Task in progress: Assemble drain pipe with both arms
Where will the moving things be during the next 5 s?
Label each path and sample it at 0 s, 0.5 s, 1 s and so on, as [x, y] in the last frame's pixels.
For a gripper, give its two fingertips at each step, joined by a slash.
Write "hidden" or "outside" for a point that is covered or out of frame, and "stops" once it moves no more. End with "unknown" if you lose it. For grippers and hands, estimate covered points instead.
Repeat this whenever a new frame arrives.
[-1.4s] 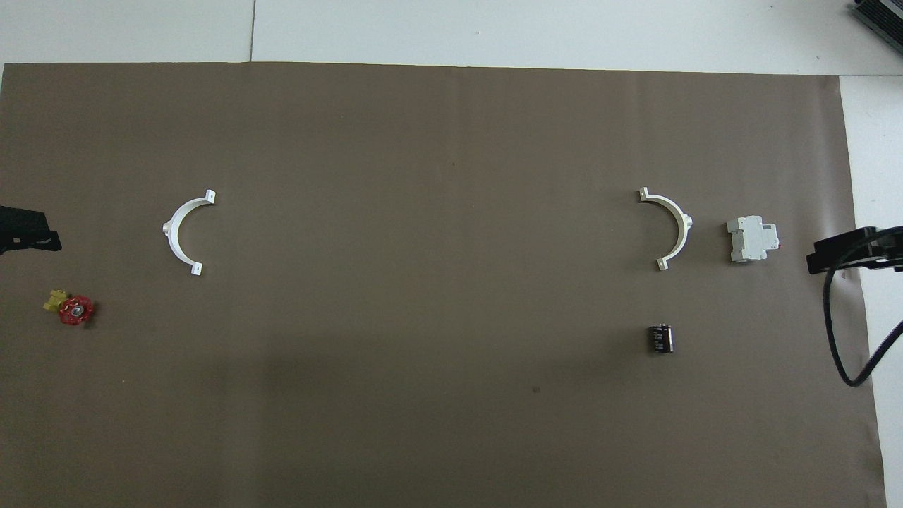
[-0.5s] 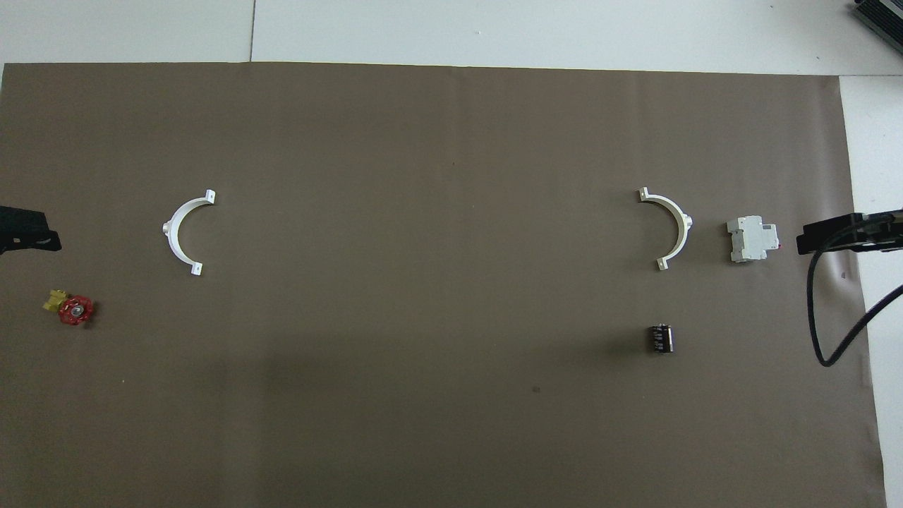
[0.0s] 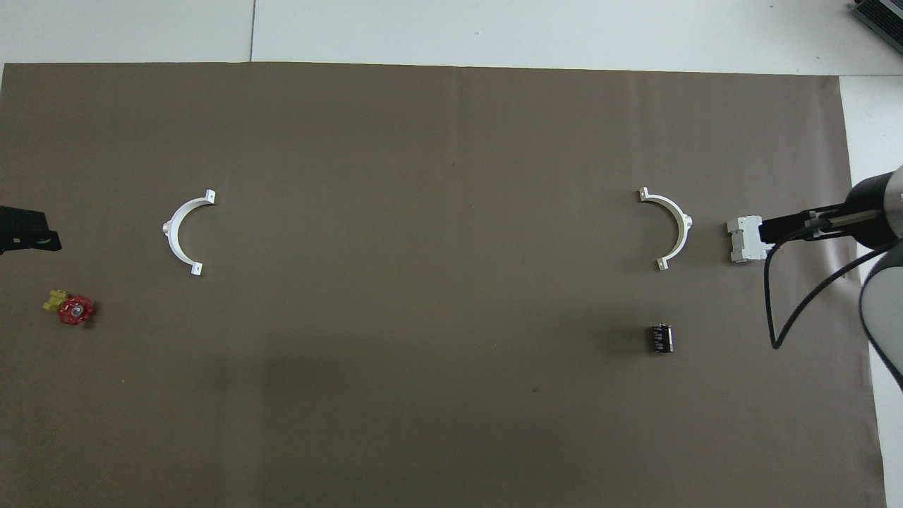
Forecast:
white half-ring pipe clamp: [667, 229] [667, 229] [667, 229] [667, 229] [658, 231] [589, 241] [494, 262] [450, 277] stops
robot's right gripper: [832, 220]/[764, 231] [725, 195]/[677, 212] [692, 198]/[655, 219] [698, 209]/[672, 224] [675, 214]/[666, 219] [619, 219]/[609, 224] [498, 258]/[487, 260] [471, 268]/[460, 269] [478, 262]/[467, 264] stops

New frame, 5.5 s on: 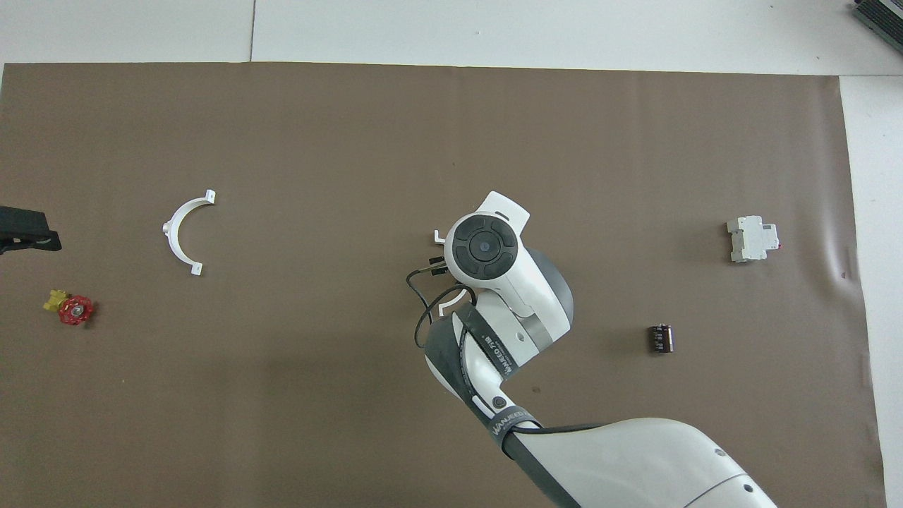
white half-ring pipe clamp: [188, 231] [188, 231] [188, 231] [188, 231] [188, 231] [188, 231] [188, 231] [189, 230] [202, 223] [245, 207] [341, 225]
robot's left gripper: [46, 240]/outside [45, 230]/outside [80, 216]/[5, 240] [114, 235]/[44, 248] [173, 221]/[117, 231] [193, 223]/[143, 233] [193, 227]/[146, 241] [177, 233]/[169, 235] [186, 226]/[182, 227] [282, 218]/[278, 219] [344, 237]/[341, 239]
robot's right gripper: [490, 254]/[457, 262] [611, 202]/[553, 202] [754, 217]/[687, 209] [862, 243]/[792, 238] [899, 237]/[823, 240] [896, 233]/[817, 239] [881, 234]/[802, 240] stops

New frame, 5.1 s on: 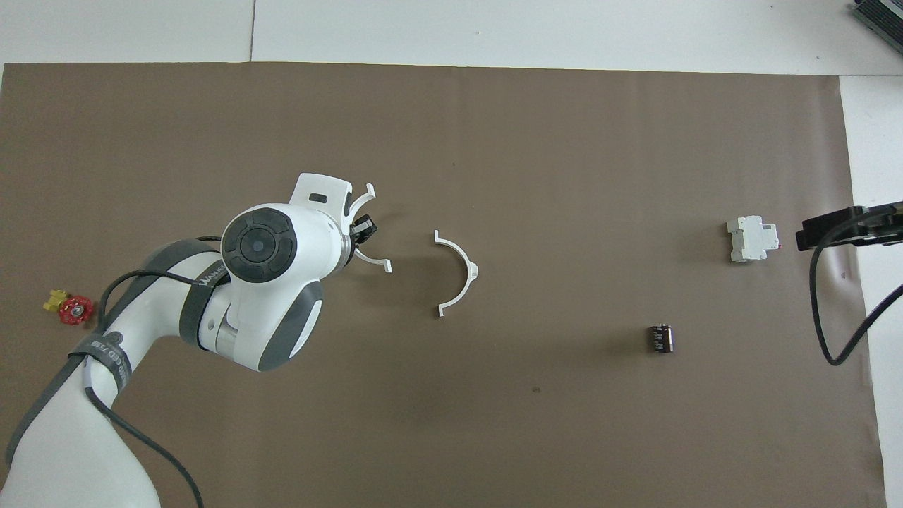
white half-ring pipe clamp: [364, 230] [389, 240] [402, 247] [395, 251] [407, 261] [413, 267] stops
robot's left gripper: [351, 241]/[348, 243] [377, 253]/[374, 255] [391, 265]/[388, 267] [383, 261]/[380, 262] [396, 270]/[393, 272] [404, 276]/[401, 277] stops

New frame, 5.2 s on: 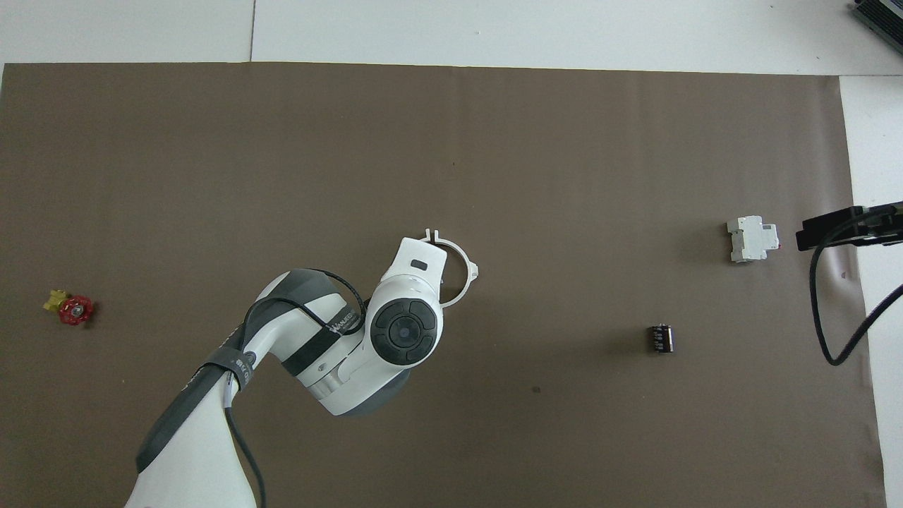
robot's left gripper: [405, 281]/[402, 282] [407, 282]/[404, 284] [412, 280]/[397, 287] [427, 274]/[382, 294] [397, 261]/[348, 281] [252, 232]/[184, 245] [78, 232]/outside [25, 235]/outside [34, 245]/outside [90, 236]/[15, 235] [87, 227]/[12, 226]

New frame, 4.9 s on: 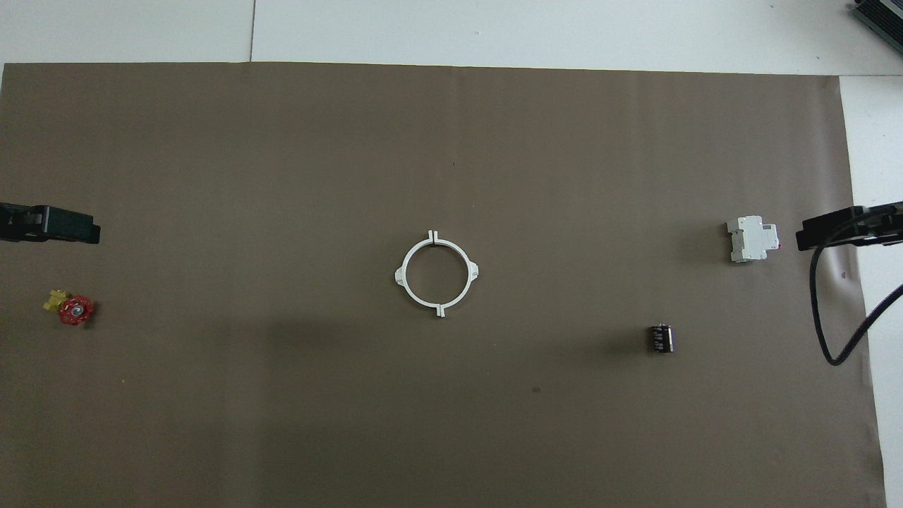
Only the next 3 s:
robot's left gripper: [87, 230]/[12, 229] [88, 234]/[15, 235] [88, 236]/[15, 237] [74, 223]/outside [71, 225]/outside [86, 208]/[8, 204] [85, 204]/[6, 200]

